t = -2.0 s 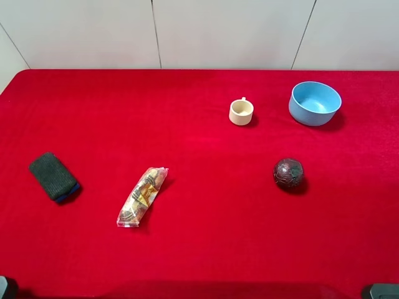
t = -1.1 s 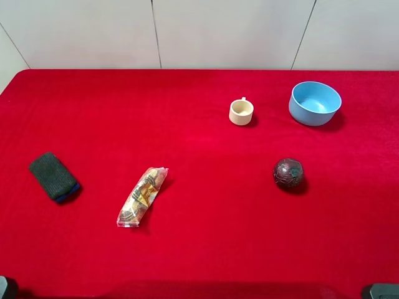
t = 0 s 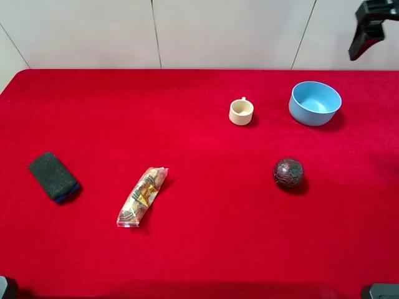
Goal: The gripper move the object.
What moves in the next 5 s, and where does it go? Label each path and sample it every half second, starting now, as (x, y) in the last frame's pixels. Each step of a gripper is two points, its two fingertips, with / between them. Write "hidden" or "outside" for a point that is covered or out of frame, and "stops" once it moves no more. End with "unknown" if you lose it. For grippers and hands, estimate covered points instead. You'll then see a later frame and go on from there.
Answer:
blue bowl: (315, 103) (315, 103) (315, 103) (315, 103) (315, 103) (317, 103) (322, 100) (333, 78) (341, 59) (280, 63) (203, 67)
black robot gripper: (352, 59)/(398, 57) (344, 65)/(398, 63) (334, 91)/(381, 92) (322, 109)/(364, 111) (325, 113)/(348, 115) (331, 112)/(342, 114) (335, 108)/(341, 109) (347, 88)/(354, 89) (356, 69)/(363, 70) (297, 72)/(303, 72) (226, 76)/(232, 75)

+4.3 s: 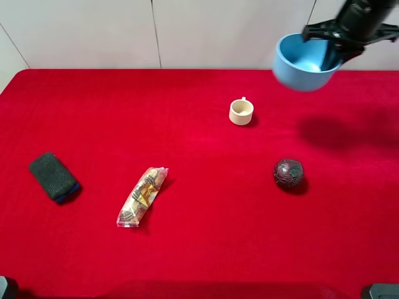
blue bowl: (307, 62) (231, 66) (152, 77) (104, 101) (97, 119) (97, 127) (97, 133) stops
black robot gripper: (322, 71)/(329, 72) (251, 74)/(258, 74) (179, 83)/(185, 80) (133, 104)/(138, 101) (123, 121)/(128, 118) (121, 128)/(125, 125) (117, 134)/(123, 131) (110, 133)/(127, 125) (103, 133)/(131, 119) (101, 128)/(135, 111) (103, 120)/(139, 102)

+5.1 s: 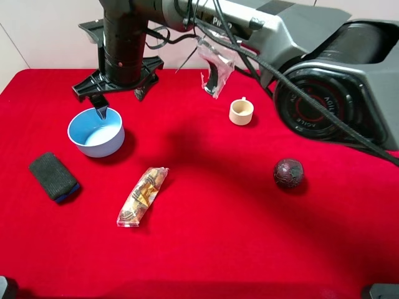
black robot gripper: (103, 118)/(140, 100) (72, 118)/(115, 93) (57, 107)/(105, 77) (64, 80)/(117, 47) (94, 74)/(147, 35) (193, 59)/(244, 30) (252, 50)/(302, 26) outside outside outside outside

